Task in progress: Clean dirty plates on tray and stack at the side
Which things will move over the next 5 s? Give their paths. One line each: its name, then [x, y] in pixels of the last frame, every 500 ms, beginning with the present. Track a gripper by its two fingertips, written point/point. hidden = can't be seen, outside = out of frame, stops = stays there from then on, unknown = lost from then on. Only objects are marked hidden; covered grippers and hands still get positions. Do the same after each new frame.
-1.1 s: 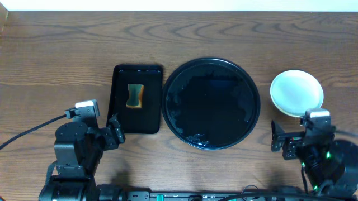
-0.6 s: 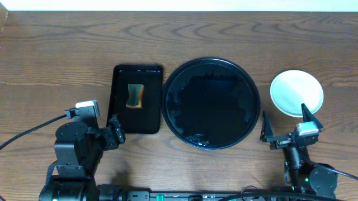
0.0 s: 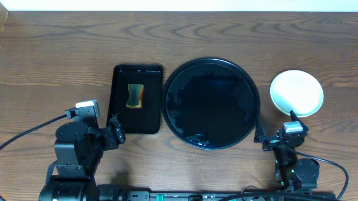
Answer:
robot's left gripper: [91, 121]/[118, 116] [91, 121]/[118, 116] [91, 121]/[118, 116] [94, 125]/[119, 120] [98, 117]/[122, 114] stops

